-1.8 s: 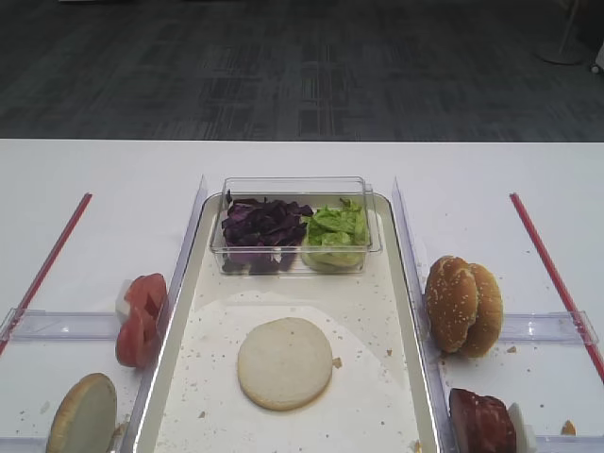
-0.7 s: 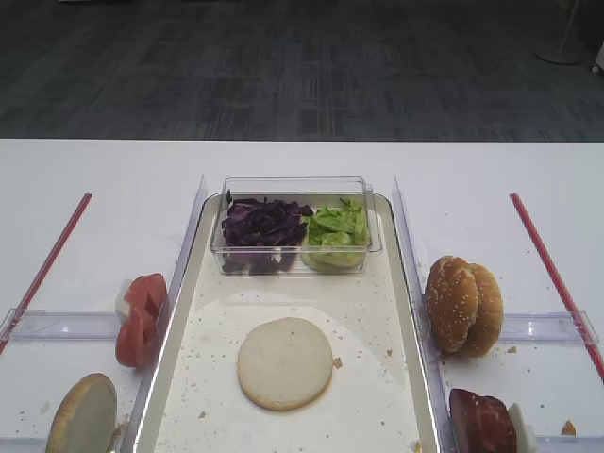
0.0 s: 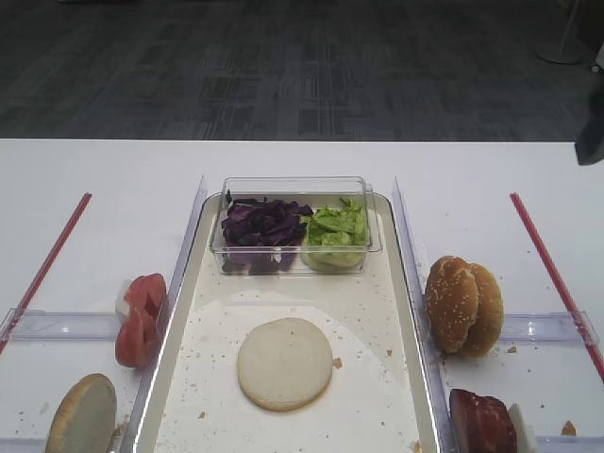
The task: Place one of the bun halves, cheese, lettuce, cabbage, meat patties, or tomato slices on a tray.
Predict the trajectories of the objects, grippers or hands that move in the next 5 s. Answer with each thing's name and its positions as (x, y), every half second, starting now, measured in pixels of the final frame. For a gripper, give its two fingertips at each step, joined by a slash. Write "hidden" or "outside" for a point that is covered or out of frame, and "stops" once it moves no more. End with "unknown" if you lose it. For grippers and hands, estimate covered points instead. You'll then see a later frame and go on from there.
robot's right gripper: (593, 153)/outside (519, 165)/(583, 166) (508, 187)/(569, 187) (485, 185)/(543, 187) (416, 189)/(465, 190) (348, 199)/(395, 194) (331, 192)/(378, 186) (316, 192)/(358, 187) (311, 201)/(349, 198) (309, 215)/(343, 211) (307, 225)/(340, 222)

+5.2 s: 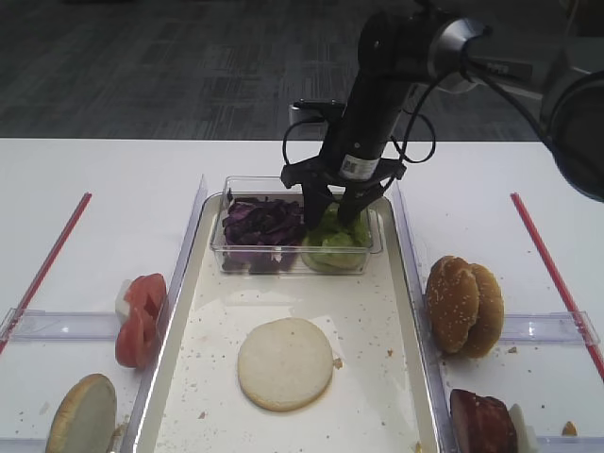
green lettuce leaf: (337, 228) (337, 230) (337, 230) (337, 226) (336, 213) (336, 189) (331, 185) (326, 184) (329, 186) (303, 244) (277, 294)
robot's right gripper: (312, 227)/(340, 223) (321, 230)/(339, 227) (333, 229)/(337, 228) (334, 229)/(337, 228) (332, 199)/(335, 198) (325, 155)/(328, 154) (322, 150)/(325, 150) (305, 149)/(309, 149) (309, 143)/(313, 143) (290, 195)/(294, 194) (246, 274)/(250, 272)

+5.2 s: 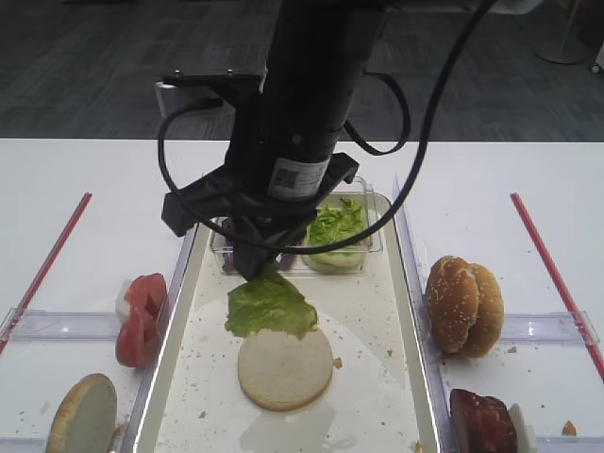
green lettuce leaf: (270, 306) (265, 330) (271, 350) (279, 369) (281, 365) stops
robot's right gripper: (239, 275)/(244, 273) (235, 288)/(239, 286) (239, 319)/(243, 317) (256, 339)/(260, 337) (254, 333)/(258, 331) (250, 322)/(254, 320) (251, 333)/(255, 330) (257, 331)/(268, 324) (237, 341)/(283, 310) (240, 338)/(288, 305) (228, 277)/(275, 244)

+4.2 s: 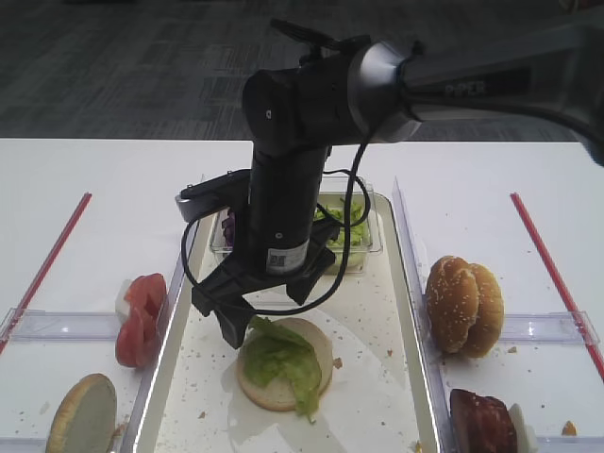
robot's right gripper: (236, 341)/(284, 309) (242, 324)/(289, 289) (223, 261)/(270, 228) (238, 211)/(277, 179) (280, 188)/(316, 159) (379, 146)/(419, 128) (490, 121)/(535, 111) (541, 115)/(588, 109) (530, 113)/(578, 110) (566, 140)/outside outside

